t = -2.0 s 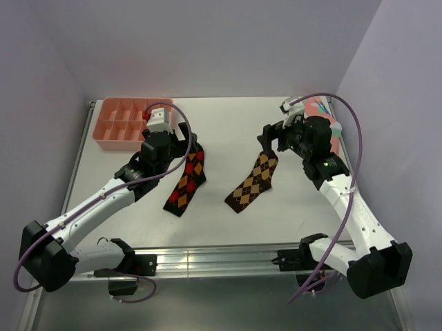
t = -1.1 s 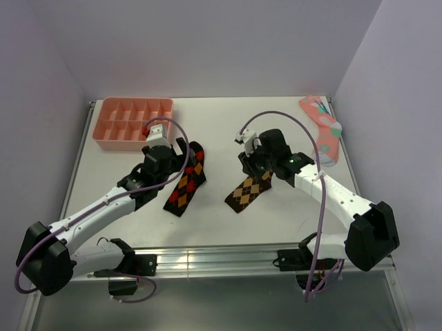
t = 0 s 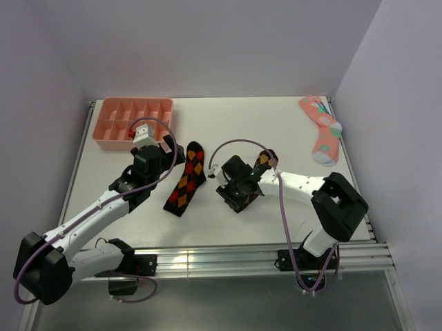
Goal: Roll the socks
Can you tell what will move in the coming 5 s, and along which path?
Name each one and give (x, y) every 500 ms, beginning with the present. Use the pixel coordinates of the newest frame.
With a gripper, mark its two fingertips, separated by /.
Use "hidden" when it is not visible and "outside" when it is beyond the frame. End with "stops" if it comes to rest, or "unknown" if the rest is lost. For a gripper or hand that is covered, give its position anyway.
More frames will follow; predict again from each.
robot's left gripper: (160, 155)/(181, 147) (157, 157)/(178, 149) (156, 155)/(177, 147) (156, 156)/(176, 148) (150, 158)/(168, 148) (168, 159)/(184, 152) (199, 164)/(206, 164) (226, 181)/(227, 182) (241, 194)/(244, 198) stops
robot's right gripper: (231, 207)/(233, 203) (230, 208)/(234, 203) (229, 204)/(233, 199) (230, 200)/(231, 199) (220, 190)/(220, 190) (230, 198)/(230, 198) (243, 201)/(243, 201) (246, 202)/(246, 202) stops

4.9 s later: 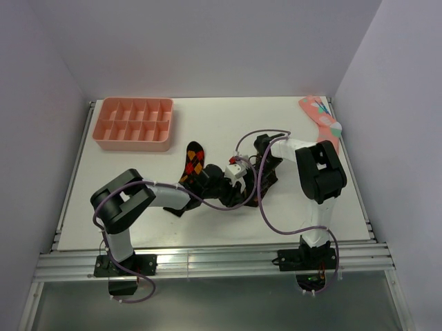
brown and tan argyle sock: (260, 177) (260, 177) (260, 177) (260, 177) (260, 176) (260, 176) (259, 175) (256, 171) (251, 169) stops
robot's left gripper: (240, 195)/(244, 199) (240, 197)/(244, 202) (244, 198)/(244, 198) (244, 198)/(244, 198) (247, 195)/(247, 195) (244, 198)/(244, 198) (244, 197)/(244, 197) (242, 195)/(242, 195) stops
robot's right gripper: (248, 201)/(248, 201) (248, 201)/(248, 201) (248, 201)/(248, 201) (248, 197)/(252, 195) (260, 186)/(264, 183) (269, 173)/(274, 172) (270, 169)/(275, 168) (259, 161)/(264, 160) (254, 160)/(259, 158) (267, 148)/(273, 147) (272, 162)/(277, 159)

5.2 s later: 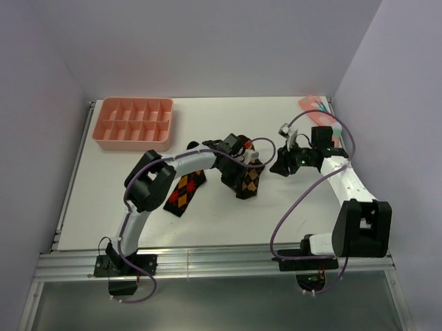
robot's left gripper: (240, 193)/(240, 193) (239, 194)/(239, 194) (239, 194)/(239, 194) (239, 194)/(239, 194) (238, 194)/(238, 194) (239, 194)/(239, 194) (239, 190)/(241, 190) (237, 180)/(242, 181) (238, 180)/(244, 184) (240, 183)/(247, 190) (240, 186)/(247, 193)
robot's right gripper: (270, 169)/(274, 164) (256, 192)/(259, 184) (250, 198)/(252, 188) (244, 198)/(247, 189) (245, 193)/(246, 190) (248, 192)/(248, 192) (251, 188)/(251, 188) (254, 189)/(254, 189) (257, 190)/(257, 190) stops

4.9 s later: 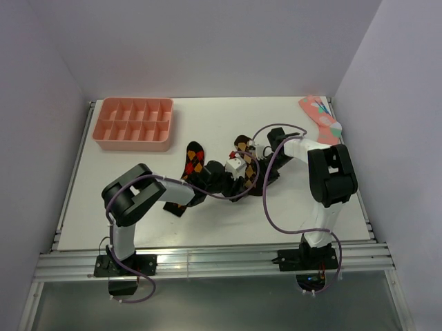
robot's left gripper: (240, 185)/(247, 193) (242, 185)/(249, 192) (243, 185)/(249, 191) (245, 185)/(250, 189) (250, 187)/(250, 187) (250, 187)/(250, 187) (246, 189)/(246, 189) (244, 191)/(244, 191) (241, 193)/(241, 193) stops
robot's right gripper: (258, 190)/(258, 190) (258, 190)/(258, 190) (258, 190)/(258, 190) (258, 190)/(258, 190) (259, 190)/(259, 190) (261, 187)/(264, 186) (270, 176)/(275, 174) (265, 183)/(268, 178) (252, 198)/(253, 193) (246, 202)/(247, 196) (246, 201)/(247, 196)

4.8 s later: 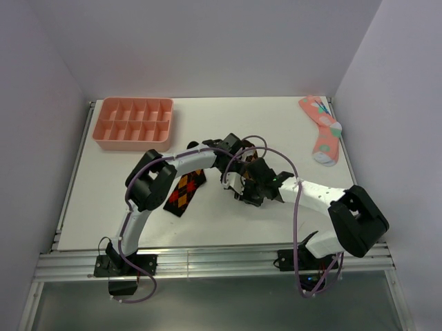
robot's left gripper: (241, 193)/(241, 193) (240, 193)/(240, 193) (240, 193)/(240, 193) (240, 193)/(240, 193) (240, 193)/(240, 193) (239, 193)/(239, 193) (240, 193)/(240, 193) (241, 195)/(241, 195) (243, 195)/(243, 195) (244, 191)/(244, 191) (240, 177)/(246, 177)
robot's right gripper: (246, 202)/(247, 198) (247, 199)/(248, 193) (247, 200)/(248, 192) (247, 201)/(249, 192) (244, 200)/(246, 190) (245, 198)/(247, 189) (249, 203)/(251, 194) (250, 201)/(251, 196) (254, 199)/(255, 196) (256, 198)/(256, 196) (262, 202)/(263, 201)

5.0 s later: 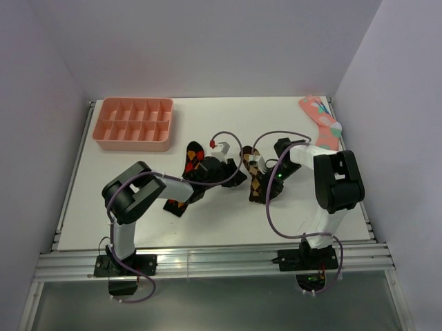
robot's left gripper: (241, 176)/(246, 176) (254, 181)/(258, 184) (253, 186)/(259, 193) (255, 191)/(260, 200) (256, 190)/(262, 200) (258, 191)/(263, 200) (263, 196)/(263, 197) (260, 198)/(261, 199) (251, 196)/(257, 201) (253, 184)/(261, 192) (264, 184)/(269, 193)

